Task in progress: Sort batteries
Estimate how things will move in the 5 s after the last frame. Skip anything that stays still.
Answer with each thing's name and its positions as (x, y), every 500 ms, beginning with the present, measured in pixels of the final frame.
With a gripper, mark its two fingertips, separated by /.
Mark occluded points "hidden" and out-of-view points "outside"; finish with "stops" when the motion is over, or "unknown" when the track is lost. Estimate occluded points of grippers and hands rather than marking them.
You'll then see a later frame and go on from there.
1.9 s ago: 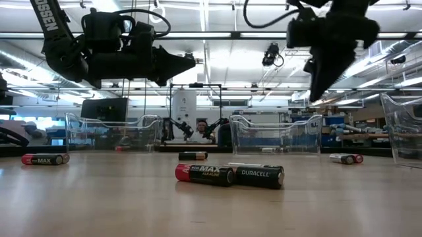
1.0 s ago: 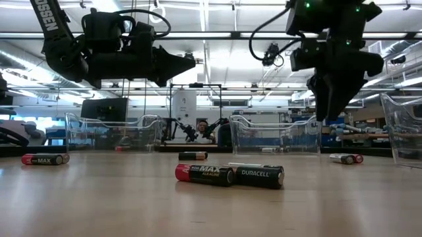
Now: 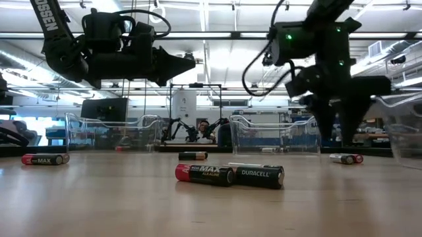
clear plastic bin: (405, 132) (402, 132) (402, 132) (402, 132) (418, 130) (419, 125) stops
robot's right gripper: (346, 142)/(327, 140) (333, 128)/(323, 129) (341, 119)/(340, 120) (358, 106)/(358, 106) outside (353, 97)/(349, 99) (358, 141)/(343, 140) (362, 150)/(341, 146) (358, 148)/(357, 147) (347, 148)/(351, 147) (343, 149)/(348, 147)

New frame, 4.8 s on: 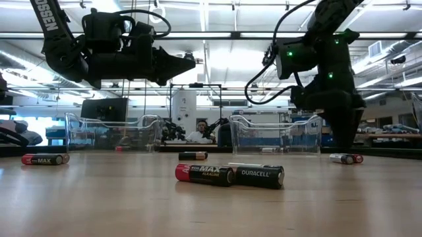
red and black battery: (351, 159) (351, 159) (351, 159) (353, 159) (357, 158) (352, 153) (339, 144) (327, 136) (255, 71) (220, 49) (213, 42)
robot's left gripper: (195, 65)/(195, 64) (195, 65)/(195, 64) (195, 65)/(195, 64) (195, 65)/(195, 64) (195, 65)/(195, 64) (195, 65)/(195, 64) (195, 65)/(195, 64) (195, 64)/(195, 64) (201, 52)/(200, 50) (208, 39)/(206, 29) (212, 35)/(211, 26)
robot's right gripper: (345, 149)/(349, 147) (341, 149)/(346, 147) (343, 148)/(343, 148) (347, 152)/(347, 152) (359, 151)/(359, 151) (361, 154)/(362, 151) (365, 162)/(366, 160) (335, 145)/(336, 144) (251, 71)/(252, 71) (215, 51)/(216, 52) (210, 41)/(211, 42)

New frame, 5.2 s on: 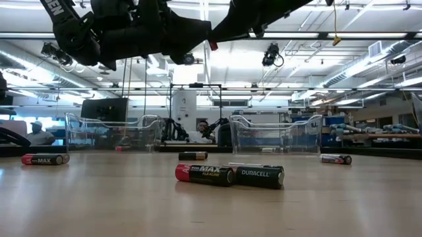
red and black battery: (212, 40) (212, 33) (212, 27) (199, 34) (160, 64) (129, 106) (119, 134) (117, 145) (117, 145) (115, 148) (114, 149)
robot's left gripper: (212, 31)/(211, 24) (211, 25)/(211, 22) (209, 17)/(208, 15) (211, 22)/(211, 21) (164, 59)/(164, 59) (133, 106)/(134, 106) (122, 137)/(123, 138) (119, 145)/(120, 145) (119, 145)/(121, 145) (118, 144)/(121, 145) (136, 104)/(138, 105)
robot's right gripper: (209, 41)/(211, 41) (209, 38)/(210, 39) (208, 39)/(213, 41) (227, 56)/(232, 56) (236, 68)/(237, 68) (240, 77)/(241, 77) stops

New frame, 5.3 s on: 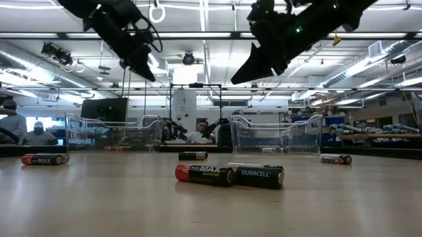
silver Energizer battery: (255, 171) (255, 171) (255, 171) (255, 171) (255, 171) (255, 171) (255, 171) (256, 171) (261, 171) (270, 169) (277, 168)
robot's left gripper: (153, 81)/(154, 81) (162, 71)/(162, 71) (156, 60)/(156, 60) (154, 58)/(154, 58) (145, 51)/(144, 51) (140, 52)/(139, 52) stops
robot's right gripper: (233, 83)/(233, 83) (237, 92)/(237, 93) (235, 101)/(236, 101) (224, 88)/(225, 89) (229, 38)/(230, 40) (281, 43)/(285, 58) (267, 153)/(274, 152) (258, 145)/(266, 146) (268, 170)/(276, 168) (262, 181)/(270, 179) (272, 189)/(276, 188)

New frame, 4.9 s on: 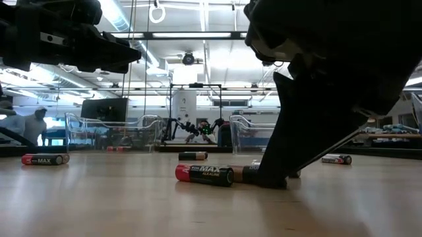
robot's left gripper: (140, 54)/(139, 54) (140, 54)/(139, 54) (140, 54)/(139, 54) (141, 53)/(140, 53) (141, 53)/(140, 52) (141, 53)/(140, 53) (141, 53)/(140, 53) (141, 53)/(140, 53) (143, 60)/(142, 59) (147, 83)/(146, 83) (106, 104)/(104, 104)
robot's right gripper: (271, 190)/(275, 188) (277, 142)/(279, 142) (369, 21)/(368, 24) outside outside outside outside outside outside outside (320, 39)/(320, 39)

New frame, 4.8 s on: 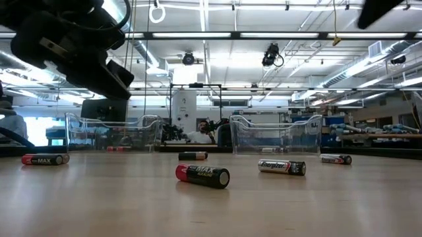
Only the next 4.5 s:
red and black battery: (42, 160) (42, 160) (42, 160) (42, 160) (39, 161) (57, 121) (121, 88) (122, 100) (119, 130) (120, 141)
robot's left gripper: (129, 96)/(128, 95) (49, 117)/(47, 116) (26, 141)/(22, 140) (43, 153)/(24, 153) (38, 166)/(23, 168) (36, 139)/(29, 138) (129, 81)/(128, 80) (121, 97)/(122, 98) (118, 135)/(119, 135) (118, 142)/(119, 142)
robot's right gripper: (362, 29)/(362, 29) (276, 59)/(276, 59) (262, 74)/(262, 74) (263, 75)/(263, 75) (263, 75)/(263, 75) (263, 75)/(263, 75) (268, 72)/(268, 72) stops

